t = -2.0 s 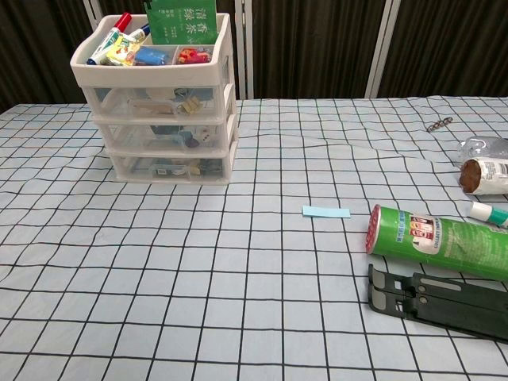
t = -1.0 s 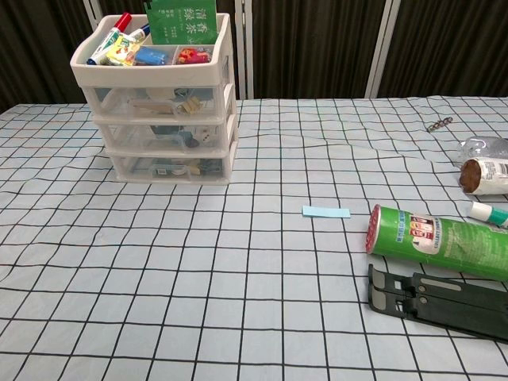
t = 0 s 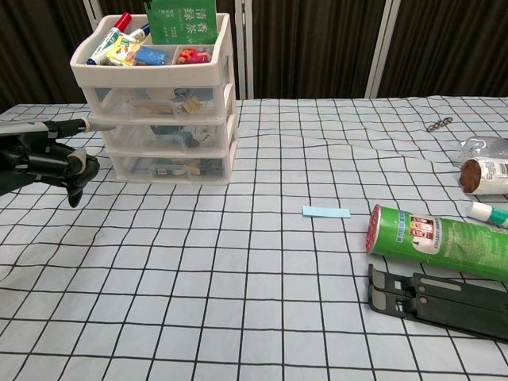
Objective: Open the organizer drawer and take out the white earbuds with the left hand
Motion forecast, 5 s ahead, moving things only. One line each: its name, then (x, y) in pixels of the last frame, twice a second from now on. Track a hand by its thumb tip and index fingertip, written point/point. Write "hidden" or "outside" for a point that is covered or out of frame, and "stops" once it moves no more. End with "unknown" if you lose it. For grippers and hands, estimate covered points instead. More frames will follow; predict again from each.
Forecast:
clear plastic drawer: (160, 98) (160, 98) (160, 98) (160, 98) (161, 98) (162, 98) (161, 101) (160, 103) (158, 108) stops
left robot hand: (83, 150)/(116, 126) (110, 143)/(140, 122) (130, 131)/(159, 110) (145, 129)/(171, 109) (154, 129)/(177, 112) (160, 130)/(182, 113) (162, 135)/(186, 117) (161, 138)/(187, 120) (154, 142)/(185, 125) (142, 146)/(175, 128) (110, 153)/(151, 132)

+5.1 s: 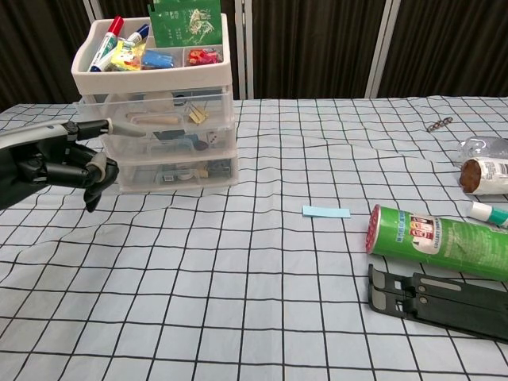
clear plastic drawer: (158, 109) (158, 109) (158, 109) (158, 109) (159, 113) (157, 123) (154, 129) (152, 130) (151, 130) (150, 130) (145, 129)
white earbuds pouch with black loop: (160, 102) (160, 102) (160, 102) (160, 102) (160, 107) (157, 118) (153, 122) (152, 123) stops
left robot hand: (102, 154)/(145, 133) (87, 123)/(129, 95) (100, 111)/(133, 88) (103, 116)/(135, 101) (110, 119)/(143, 118) (105, 125)/(140, 136) (98, 129)/(136, 139) (94, 120)/(135, 115) (100, 110)/(140, 93) (107, 115)/(144, 109) (111, 90)/(152, 90)

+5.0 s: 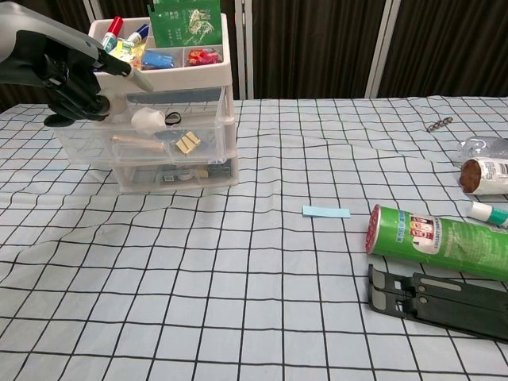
white earbuds pouch with black loop: (149, 121) (149, 121) (149, 121) (150, 123) (151, 124) (154, 120) (154, 120) (154, 120) (159, 123) (167, 128) (167, 128)
small white ball: (118, 105) (123, 104) (121, 104) (121, 105) (120, 105) (120, 104) (120, 104) (120, 104) (119, 105) (105, 120) (95, 138)
left robot hand: (111, 90)/(152, 90) (112, 83)/(154, 88) (107, 100)/(145, 107) (111, 107)/(146, 118) (109, 104)/(142, 131) (103, 93)/(138, 116) (100, 88)/(140, 98) (106, 101)/(142, 109) (112, 106)/(145, 118) (118, 92)/(152, 119) (120, 52)/(157, 84)

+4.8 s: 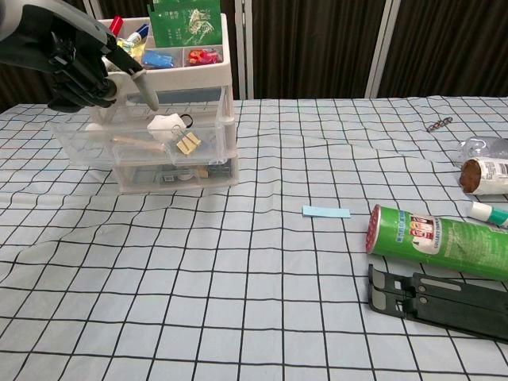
small white ball: (94, 133) (95, 147) (108, 148) stops
left robot hand: (120, 77)/(156, 110) (120, 15)/(159, 44) (132, 2)/(160, 32) (122, 53)/(159, 12) (131, 88)/(154, 39) (139, 104)/(156, 74) (133, 119)/(159, 93) (137, 126)/(167, 101) (148, 130)/(175, 108) (151, 133)/(178, 111) (149, 137)/(175, 117)

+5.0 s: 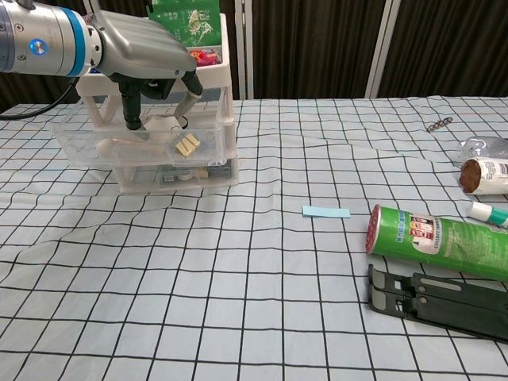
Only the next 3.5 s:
white earbuds pouch with black loop: (164, 129) (159, 124) (155, 115) (145, 91) (94, 53) (15, 86) (12, 143) (35, 227)
left robot hand: (149, 137)/(175, 117) (148, 134)/(157, 113) (147, 126)/(148, 104) (136, 102)/(135, 79) (84, 62)/(73, 38) (8, 99)/(0, 71) (4, 157)/(0, 129) (1, 153)/(3, 113)

